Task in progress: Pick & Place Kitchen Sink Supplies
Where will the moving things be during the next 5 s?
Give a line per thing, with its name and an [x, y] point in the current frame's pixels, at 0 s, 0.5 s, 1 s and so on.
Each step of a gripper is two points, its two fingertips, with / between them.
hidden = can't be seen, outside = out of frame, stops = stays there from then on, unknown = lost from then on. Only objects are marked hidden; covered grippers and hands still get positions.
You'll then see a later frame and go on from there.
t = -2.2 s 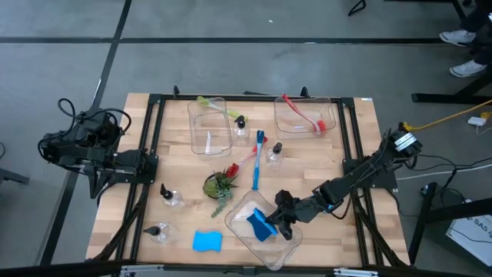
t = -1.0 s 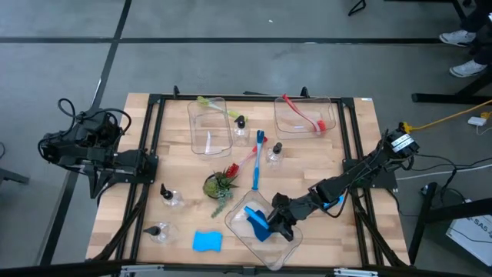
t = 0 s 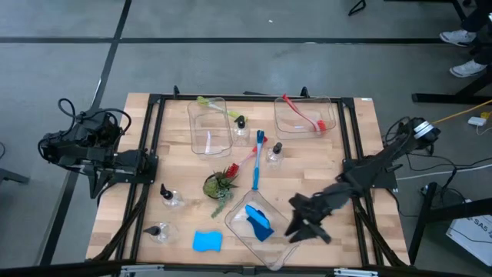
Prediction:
blue sponge: hidden hidden [330, 200] [331, 199] [332, 197] [321, 196] [302, 195] [282, 194] [267, 193] [269, 201] [272, 216]
robot's right gripper: [290, 241]/[286, 235] [310, 221]/[309, 214] [319, 208]/[322, 201] [317, 206]/[321, 200] [319, 206]/[321, 203] [315, 208]/[315, 207] [302, 203]/[302, 202] [272, 197]/[272, 197] [264, 195]/[264, 194] [266, 200]/[266, 200] [269, 221]/[269, 221]

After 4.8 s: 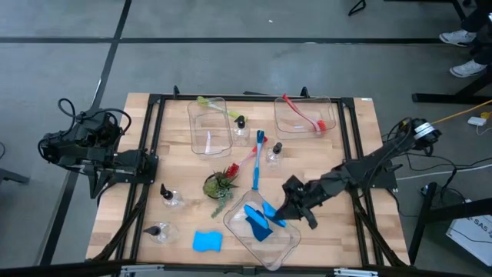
blue sponge: [256, 217] [256, 217] [256, 217] [250, 223] [247, 227] stops
blue sponge: [274, 214] [268, 219] [264, 215] [260, 216] [249, 220] [244, 222] stops
robot's right gripper: [272, 216]/[272, 216] [264, 222]/[264, 222] [259, 218]/[260, 217] [258, 217]/[258, 215] [254, 214]/[255, 209] [254, 222]/[253, 214] [263, 216]/[263, 206] [282, 200]/[283, 190] [289, 189]/[291, 181] [286, 165]/[290, 158] [283, 140]/[287, 136]

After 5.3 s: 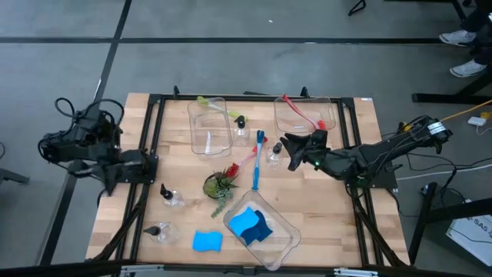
robot's left gripper: [112, 196]/[111, 196] [144, 179]/[143, 179] [132, 175]/[131, 175] [107, 168]/[107, 168] [91, 167]/[91, 168] [136, 139]/[136, 139] [183, 147]/[183, 148] [190, 144]/[190, 145] [204, 134]/[204, 134] [213, 131]/[213, 131] [222, 131]/[222, 131]
robot's right gripper: [282, 136]/[286, 133] [275, 139]/[280, 136] [272, 133]/[277, 131] [269, 138]/[274, 135] [269, 136]/[274, 133] [268, 138]/[273, 135] [269, 154]/[273, 148] [296, 165]/[295, 158] [315, 154]/[314, 146] [324, 149]/[324, 141] [319, 158]/[318, 151]

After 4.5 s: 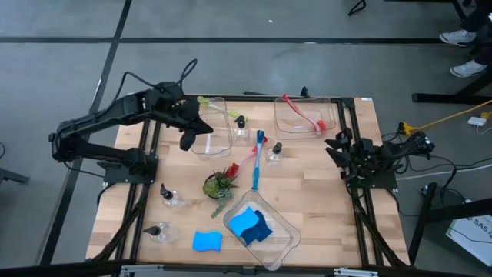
robot's left gripper: [213, 131]/[213, 131] [222, 131]/[222, 131] [228, 129]/[228, 129] [229, 123]/[229, 124] [228, 117]/[228, 117] [234, 124]/[235, 127] [232, 125]/[233, 132] [234, 121]/[236, 128] [239, 118]/[243, 128] [241, 116]/[246, 128] [242, 117]/[246, 125]
robot's right gripper: [324, 149]/[324, 141] [319, 158]/[318, 151] [318, 164]/[317, 156] [328, 176]/[325, 167] [321, 181]/[317, 173] [313, 168]/[312, 160] [312, 163]/[312, 155] [312, 157]/[312, 150] stops

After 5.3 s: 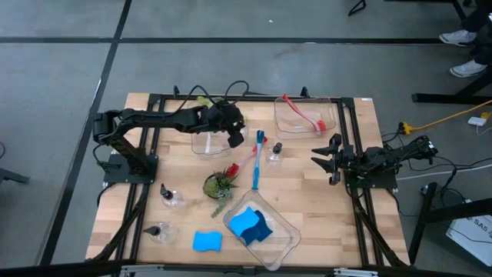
clear soap dispenser with black pump: [240, 131] [233, 103] [204, 93] [205, 103] [213, 109] [215, 113] stops
robot's left gripper: [242, 119]/[245, 124] [236, 96]/[240, 101] [195, 80]/[200, 83] [199, 93]/[204, 97] [215, 95]/[220, 99] [215, 96]/[221, 99] [213, 97]/[220, 101] [212, 96]/[219, 100] [206, 92]/[213, 97] [203, 101]/[205, 109] [179, 143]/[176, 151]

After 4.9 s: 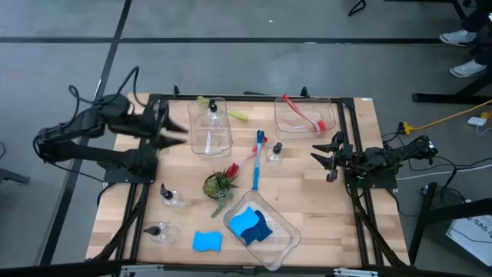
robot's left gripper: [188, 133]/[186, 141] [159, 164]/[157, 166] [165, 175]/[165, 175] [151, 182]/[151, 182] [141, 181]/[141, 187] [153, 187]/[153, 198] [162, 187]/[161, 200] [169, 186]/[171, 199] [170, 190]/[172, 198] [171, 191]/[172, 195] [174, 181]/[175, 185]

